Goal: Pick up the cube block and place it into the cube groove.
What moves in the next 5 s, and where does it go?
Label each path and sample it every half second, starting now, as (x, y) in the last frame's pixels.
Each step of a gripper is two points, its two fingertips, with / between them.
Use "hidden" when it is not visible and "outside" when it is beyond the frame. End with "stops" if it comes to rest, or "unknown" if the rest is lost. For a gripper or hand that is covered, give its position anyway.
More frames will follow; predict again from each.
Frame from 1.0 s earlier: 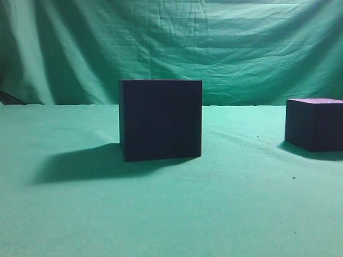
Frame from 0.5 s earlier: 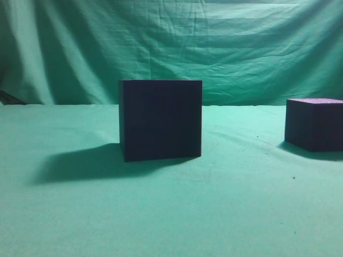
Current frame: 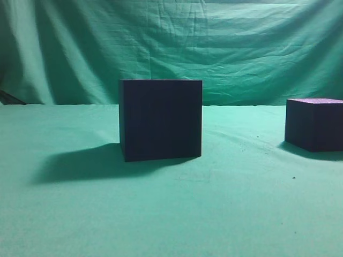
small purple cube: (317, 124) (317, 124) (317, 124) (317, 124) (318, 124) (319, 124) (284, 78) (218, 41) (185, 40) (175, 47) (165, 54)
robot gripper: outside outside outside outside (317, 79)/(342, 81) (310, 110)/(342, 108) (268, 74)/(308, 73) (195, 34)/(244, 41) (160, 32)/(211, 43) (149, 38)/(200, 51) (138, 44)/(189, 58)

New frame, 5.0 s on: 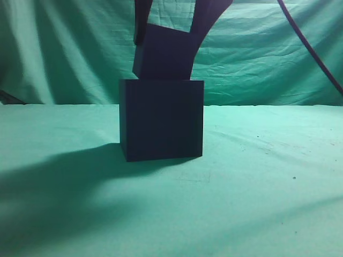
small purple cube: (165, 54) (175, 57) (183, 58) hidden hidden hidden hidden hidden hidden hidden hidden
large dark box with cube groove: (161, 119) (172, 119) (178, 122) stops
robot gripper: (138, 44)/(189, 58) (148, 50)/(201, 60) (155, 55)/(211, 60) (147, 53)/(217, 62) outside outside outside outside outside outside outside

